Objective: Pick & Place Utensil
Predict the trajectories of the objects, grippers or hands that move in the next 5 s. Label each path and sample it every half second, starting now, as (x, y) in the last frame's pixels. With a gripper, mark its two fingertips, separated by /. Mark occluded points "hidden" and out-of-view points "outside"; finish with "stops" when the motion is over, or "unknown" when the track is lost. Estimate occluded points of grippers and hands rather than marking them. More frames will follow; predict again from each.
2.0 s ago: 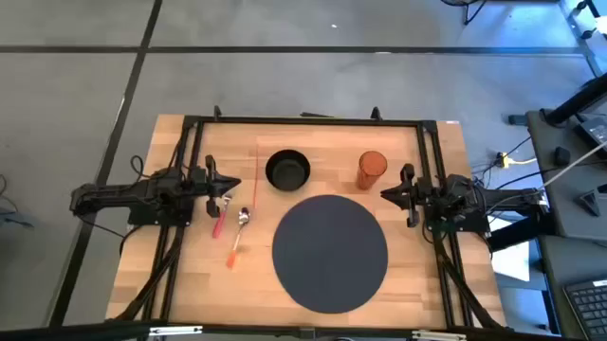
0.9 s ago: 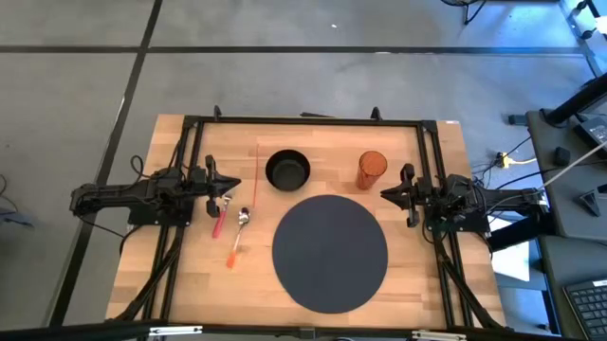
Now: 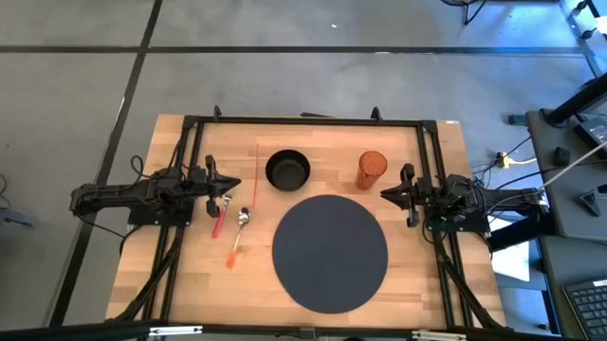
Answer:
robot's left gripper: (241, 181)/(241, 181) (241, 181)/(241, 181) (241, 181)/(241, 181) (241, 181)/(241, 181) (241, 181)/(241, 181) (241, 181)/(241, 181) (241, 181)/(241, 181) (241, 180)/(241, 181) (238, 175)/(238, 175) (245, 161)/(245, 161) (283, 174)/(283, 174)

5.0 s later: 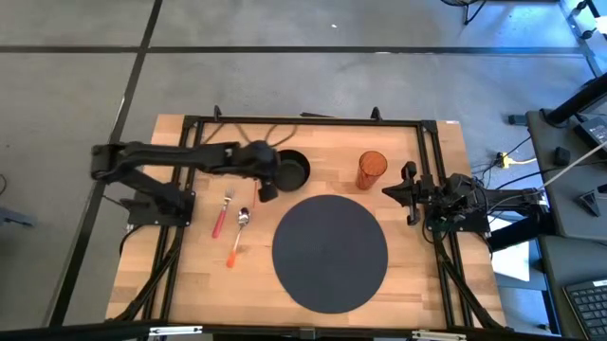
black bowl: (287, 170) (287, 170) (287, 170) (287, 170) (287, 170) (288, 170) (295, 174) (322, 228) (330, 246) stops
robot's left gripper: (283, 174)/(283, 174) (288, 173)/(289, 184) (296, 183)/(295, 197) (291, 183)/(291, 197) (287, 185)/(287, 198) (287, 190)/(287, 194) (294, 200)/(294, 200) (309, 251)/(309, 251) (318, 270)/(318, 270) (317, 270)/(317, 270) (318, 270)/(314, 275)

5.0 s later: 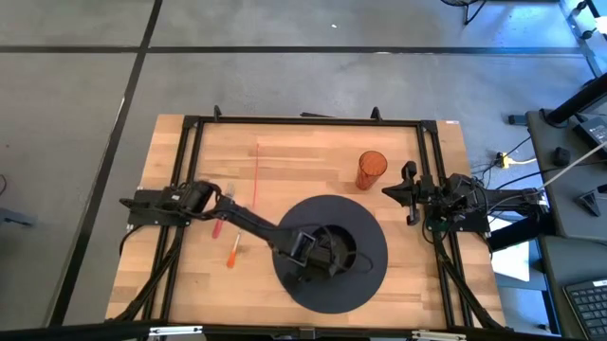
robot's left gripper: (318, 270)/(314, 275) (321, 269)/(314, 276) (300, 235)/(300, 235) (257, 179)/(257, 179) (247, 179)/(247, 179) (239, 173)/(239, 173) (230, 175)/(230, 175) (234, 173)/(234, 173) (232, 169)/(232, 170) stops
robot's right gripper: (383, 191)/(383, 191) (383, 191)/(383, 191) (383, 192)/(383, 191) (383, 191)/(383, 191) (383, 189)/(383, 188) (384, 189)/(383, 188) (383, 189)/(383, 188) (383, 189)/(383, 188) (383, 190)/(383, 189) (383, 190)/(383, 189) (388, 178)/(388, 178)

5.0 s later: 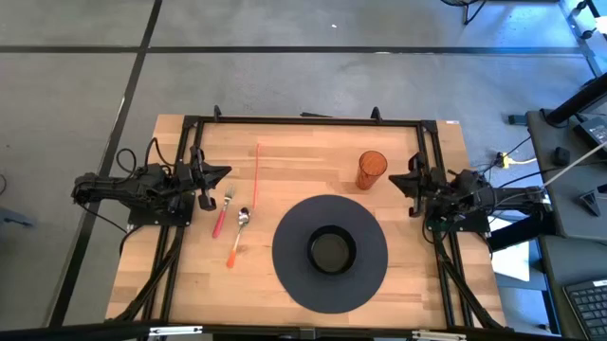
translucent orange cup: (371, 170) (371, 170) (371, 170) (371, 170) (371, 170) (372, 170) (370, 184) (368, 198) (366, 212) stops
robot's right gripper: (388, 178)/(388, 178) (372, 166)/(372, 164) (376, 179)/(378, 165) (370, 182)/(372, 166) (371, 182)/(373, 168) (371, 180)/(371, 178) (373, 183)/(373, 182) (376, 220)/(375, 220) (366, 226)/(365, 225) (369, 226)/(369, 225) (372, 223)/(370, 213)

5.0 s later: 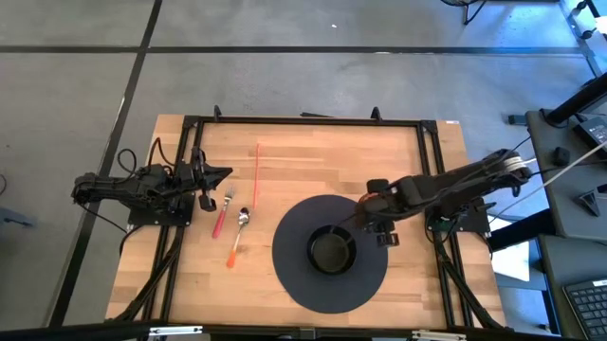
robot's left gripper: (232, 169)/(232, 169) (232, 169)/(233, 170) (232, 169)/(232, 169) (232, 167)/(232, 167) (232, 167)/(232, 167) (232, 167)/(233, 168) (234, 158)/(234, 158) (259, 157)/(259, 157) (269, 161)/(269, 161) (259, 168)/(262, 172) (254, 171)/(260, 177)
robot's right gripper: (372, 223)/(370, 213) (383, 205)/(381, 199) (389, 193)/(389, 193) (394, 196)/(394, 196) (391, 199)/(391, 199) (387, 200)/(387, 200) stops

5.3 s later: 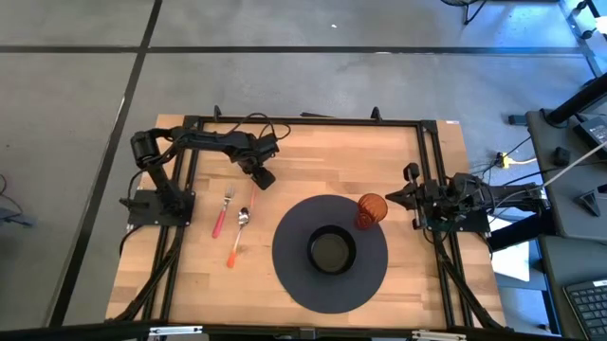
pink straw: (257, 177) (255, 177) (274, 172) (314, 189) (350, 202) (381, 210) (385, 205) (379, 212) stops
robot's left gripper: (252, 173)/(258, 179) (257, 179)/(257, 180) (276, 171)/(276, 171) (323, 184)/(323, 184) (346, 205)/(346, 205) (383, 211)/(383, 211) (385, 208)/(385, 208) (385, 200)/(383, 207) (369, 190)/(365, 198) (280, 173)/(280, 173) (263, 189)/(263, 189)

